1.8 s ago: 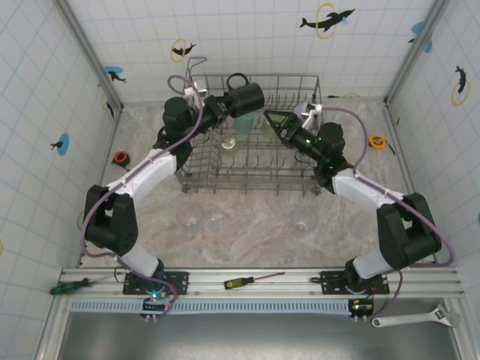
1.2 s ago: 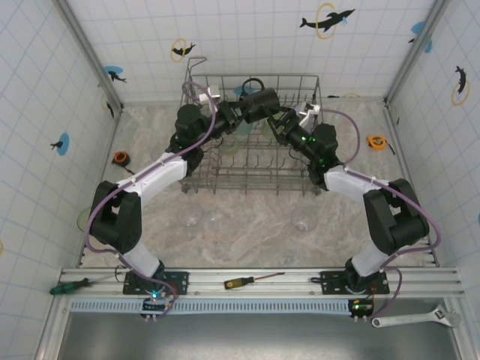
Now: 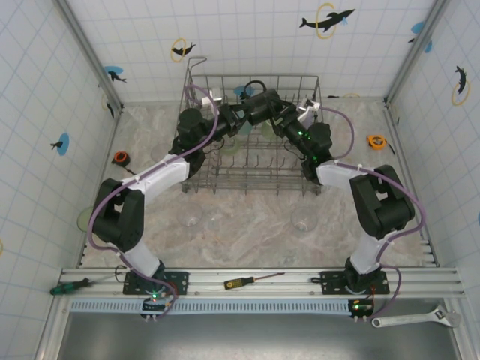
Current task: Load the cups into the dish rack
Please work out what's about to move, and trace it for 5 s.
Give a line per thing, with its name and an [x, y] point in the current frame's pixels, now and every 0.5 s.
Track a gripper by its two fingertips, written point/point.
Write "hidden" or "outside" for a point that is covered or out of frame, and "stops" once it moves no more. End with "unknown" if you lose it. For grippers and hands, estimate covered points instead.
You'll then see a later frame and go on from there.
black mug: [262, 106] [264, 106] [266, 107] [268, 108] [271, 109] [270, 114] [269, 119] [265, 127] [264, 127] [263, 130] [262, 133]
robot's left gripper: [255, 107]/[255, 106] [257, 108]/[257, 108] [257, 115]/[259, 112] [254, 121]/[259, 113] [249, 124]/[259, 113] [237, 122]/[249, 112] [220, 123]/[234, 112] [217, 125]/[232, 115] stops
robot's right gripper: [268, 97]/[268, 108] [271, 97]/[271, 107] [273, 98]/[274, 107] [274, 99]/[276, 108] [277, 100]/[280, 107] [272, 107]/[282, 110] [266, 112]/[279, 110] [261, 122]/[275, 117] [258, 123]/[273, 116] [255, 125]/[270, 115] [255, 128]/[270, 117]

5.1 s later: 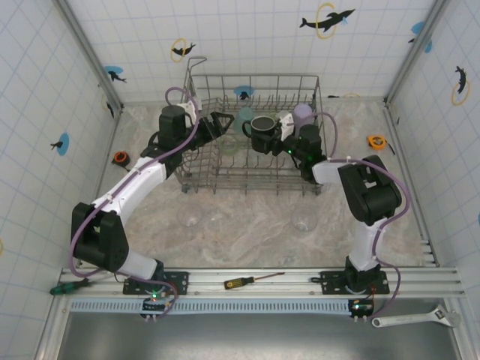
black mug: [262, 133] [263, 139] [263, 146] stops
robot's left gripper: [217, 128]/[233, 118] [217, 127]/[233, 118] [216, 127]/[232, 117] [213, 127]/[230, 117] [194, 126]/[214, 115] [161, 136]/[184, 120] [134, 159]/[156, 138] [103, 182]/[121, 157] [97, 201]/[113, 175] [96, 213]/[111, 188] [95, 221]/[109, 199]
robot's right gripper: [254, 133]/[269, 122] [254, 138]/[269, 126] [251, 138]/[270, 124] [251, 131]/[270, 119] [256, 113]/[278, 104] [269, 116]/[292, 112] [274, 137]/[297, 135] [276, 139]/[299, 138] [278, 140]/[301, 139] [276, 144]/[299, 142] [274, 147]/[297, 145]

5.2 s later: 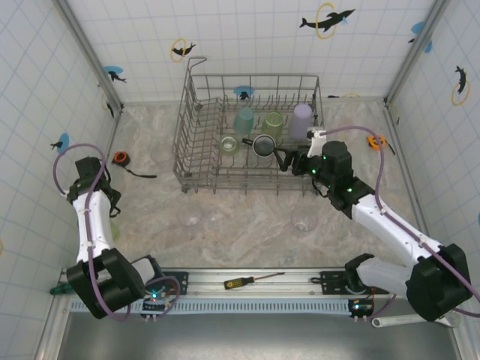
tall green translucent cup: [98, 225] [98, 225] [113, 204] [118, 174] [125, 146] [139, 128] [166, 112] [195, 98] [234, 105] [250, 104] [260, 110]
robot's left gripper: [98, 219]/[107, 203] [103, 208]/[103, 208] [115, 194]/[115, 194] [116, 164]/[116, 164] [116, 140]/[116, 139] [130, 125]/[130, 125] [163, 112]/[164, 112] [186, 101]/[186, 100] [223, 105]/[223, 105] [242, 106]/[243, 105] [255, 109]/[255, 109]
robot's right gripper: [275, 149]/[297, 147] [276, 149]/[299, 147] [277, 149]/[300, 147] [276, 149]/[299, 147] [265, 155]/[288, 153] [253, 148]/[275, 147] [251, 142]/[272, 144] [254, 130]/[272, 135] [264, 108]/[275, 119] [271, 98]/[276, 116] [280, 98]/[280, 119]

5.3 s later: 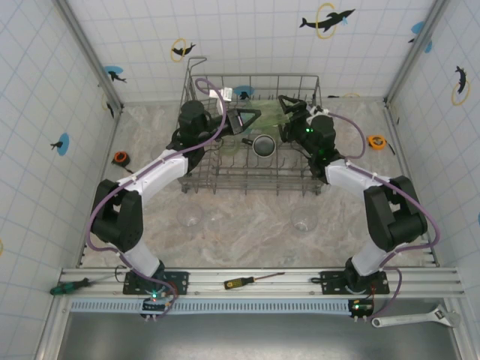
tall green translucent cup: [266, 114] [270, 116] [274, 119] [283, 120] [291, 122] [299, 122] [302, 125] [303, 128] [303, 131] [302, 134] [301, 139]
robot's left gripper: [260, 113]/[260, 113] [260, 114]/[262, 114] [252, 112]/[264, 111] [229, 111]/[250, 111] [194, 122]/[215, 118] [199, 132]/[218, 129] [200, 134]/[218, 131] [201, 135]/[218, 132] stops
robot's right gripper: [281, 97]/[278, 117] [285, 98]/[282, 112] [295, 97]/[294, 111] [300, 94]/[307, 106] [295, 98]/[311, 106] [300, 100]/[320, 105] [304, 103]/[325, 107] [305, 107]/[325, 111] [303, 110]/[322, 113] [299, 113]/[318, 116] [295, 121]/[314, 123]

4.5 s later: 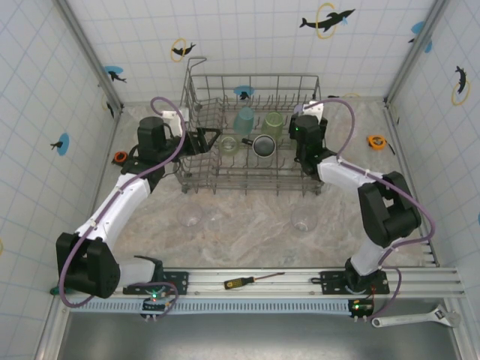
robot's left gripper: [202, 134]/[219, 132] [203, 137]/[220, 134] [204, 137]/[220, 134] [200, 137]/[218, 134] [193, 136]/[214, 133] [173, 127]/[198, 123] [150, 132]/[179, 122] [130, 152]/[155, 136] [134, 165]/[156, 150] [142, 167]/[158, 155] [148, 167]/[159, 160]
robot's right gripper: [299, 113]/[318, 116] [295, 120]/[314, 122] [292, 121]/[316, 124] [290, 109]/[318, 114] [295, 111]/[324, 118] [296, 133]/[324, 138] [292, 142]/[320, 146] [292, 152]/[318, 154] stops

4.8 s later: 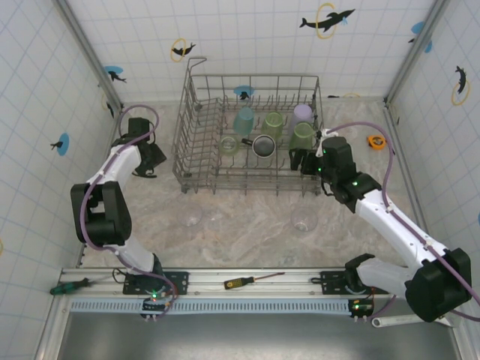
clear plastic cup: [162, 155] [157, 152] [152, 149] [146, 146] [148, 129] [152, 113] [171, 104] [198, 100] [214, 100] [216, 104] [219, 109]
robot's left gripper: [145, 168]/[159, 159] [155, 163]/[155, 163] [145, 164]/[146, 164] [139, 153]/[140, 152] [144, 140]/[144, 139] [147, 119]/[148, 118] [162, 104]/[162, 104] [193, 101]/[193, 101] [199, 102]/[199, 102] [203, 106]/[204, 106] [206, 109]/[207, 109]
robot's right gripper: [291, 151]/[317, 154] [290, 155]/[316, 158] [288, 156]/[314, 159] [282, 155]/[307, 159] [272, 152]/[296, 157] [262, 143]/[285, 149] [265, 119]/[280, 129] [255, 105]/[262, 120] [235, 90]/[238, 108] [228, 88]/[231, 109] [225, 91]/[226, 114]

